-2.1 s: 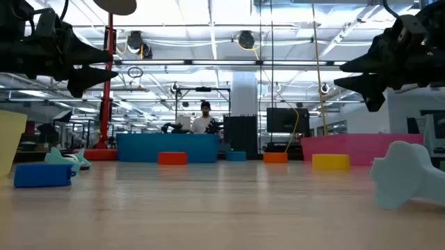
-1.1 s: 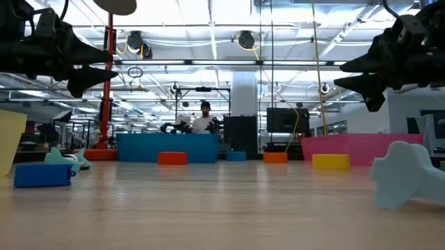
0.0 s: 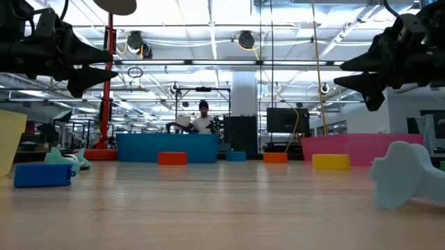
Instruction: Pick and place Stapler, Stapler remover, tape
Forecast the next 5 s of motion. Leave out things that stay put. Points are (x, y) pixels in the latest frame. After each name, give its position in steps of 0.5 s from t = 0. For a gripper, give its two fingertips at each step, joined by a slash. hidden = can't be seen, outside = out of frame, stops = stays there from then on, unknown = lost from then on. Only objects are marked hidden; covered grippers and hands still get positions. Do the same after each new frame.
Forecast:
robot's left gripper: (119, 74)/(115, 58) (119, 74)/(115, 58) (119, 74)/(115, 58) (119, 74)/(115, 58) (119, 74)/(115, 58) (119, 74)/(115, 58) (119, 66)/(114, 50) (119, 58)/(114, 41) (118, 51)/(112, 32) (117, 42)/(110, 22) (116, 42)/(110, 22)
robot's right gripper: (339, 86)/(336, 98) (337, 85)/(335, 97) (336, 78)/(334, 91) (336, 68)/(332, 81) (336, 62)/(332, 74) (320, 33)/(317, 43) (273, 67)/(277, 71) (271, 106)/(276, 106) (271, 122)/(278, 122) (264, 129)/(272, 128) (267, 136)/(274, 135)

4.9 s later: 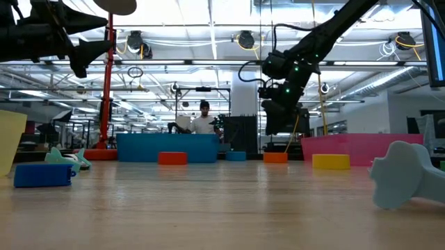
orange tape roll: (275, 158) (275, 158) (275, 158) (275, 158) (275, 158) (275, 158) (275, 158) (272, 145) (263, 112) (251, 78) (229, 36)
robot's left gripper: (116, 41)/(109, 21) (117, 44)/(111, 24) (117, 44)/(111, 24) (117, 44)/(111, 24) (117, 44)/(111, 24) (117, 44)/(111, 24) (117, 44)/(111, 24) (117, 44)/(111, 24) (117, 43)/(110, 21) (110, 24)/outside (111, 25)/outside
robot's right gripper: (267, 135)/(274, 134) (267, 136)/(274, 136) (266, 136)/(274, 136) (266, 142)/(274, 144) (267, 146)/(275, 147) (276, 150)/(284, 149) (274, 150)/(282, 149) (280, 160)/(288, 159) (282, 155)/(283, 155) (245, 58)/(246, 60) (225, 13)/(225, 16)

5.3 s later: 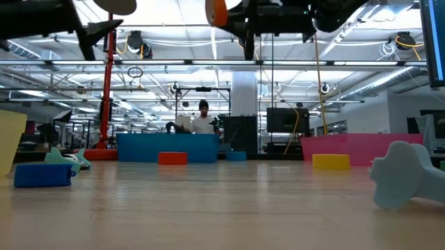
orange tape roll: (216, 10) (212, 17) (212, 18) (211, 20) (198, 23) (117, 24) hidden hidden hidden hidden hidden
robot's left gripper: (125, 19)/outside (180, 21)/outside (211, 13)/outside (216, 3)/outside (202, 14)/(203, 10) (133, 21)/(135, 16) outside outside outside outside outside
robot's right gripper: (213, 20)/(213, 23) (210, 25)/(210, 28) (210, 28)/(210, 30) (210, 28)/(210, 31) (214, 43)/(215, 54) (220, 52)/(221, 63) stops

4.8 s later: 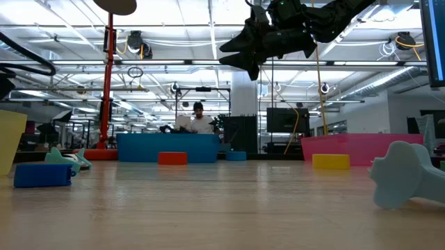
robot's left gripper: outside outside outside outside outside/(30, 17) (107, 44)/(124, 22) (145, 35)/(157, 13) (160, 41)/(170, 21) (174, 67)/(181, 46) stops
robot's right gripper: (220, 50)/(220, 60) (220, 50)/(220, 60) (220, 50)/(220, 60) (220, 50)/(220, 60) (222, 51)/(223, 60) (240, 89)/(244, 93) (240, 102)/(245, 105) (238, 131)/(245, 133) (242, 146)/(250, 148) (238, 149)/(246, 151) (244, 162)/(249, 163)

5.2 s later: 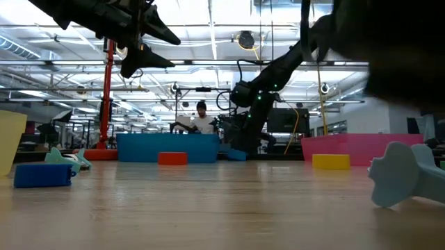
light blue tape roll: (237, 155) (233, 92) (216, 41) (201, 23) (190, 20) (183, 22) (146, 27) (29, 22) hidden hidden hidden
robot's left gripper: (176, 64)/(182, 43) (182, 50)/(186, 27) (189, 17)/outside (189, 18)/outside (192, 19)/outside (194, 4)/(194, 0) (166, 45)/(166, 40) (41, 17)/(47, 13) outside outside outside
robot's right gripper: (246, 161)/(248, 161) (235, 89)/(237, 90) (209, 40)/(210, 42) (198, 29)/(199, 31) (186, 26)/(187, 29) (183, 27)/(185, 32) (198, 36)/(201, 47) (206, 46)/(208, 55) stops

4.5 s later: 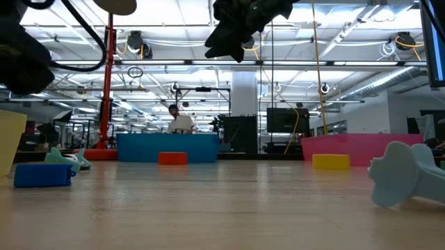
robot's left gripper: outside outside outside (63, 85)/(86, 64) (93, 55)/(109, 31) (124, 14)/outside outside (146, 27)/(154, 2) (151, 33)/(159, 9) (157, 26)/(164, 1) (157, 26)/(164, 1)
robot's right gripper: (207, 46)/(208, 55) (207, 47)/(209, 56) (204, 44)/(206, 53) (202, 44)/(201, 48) (196, 71)/(194, 70) (181, 115)/(178, 113) (183, 137)/(182, 135) (260, 113)/(261, 114) (338, 131)/(339, 130) (335, 140)/(336, 140) (334, 151)/(335, 153)

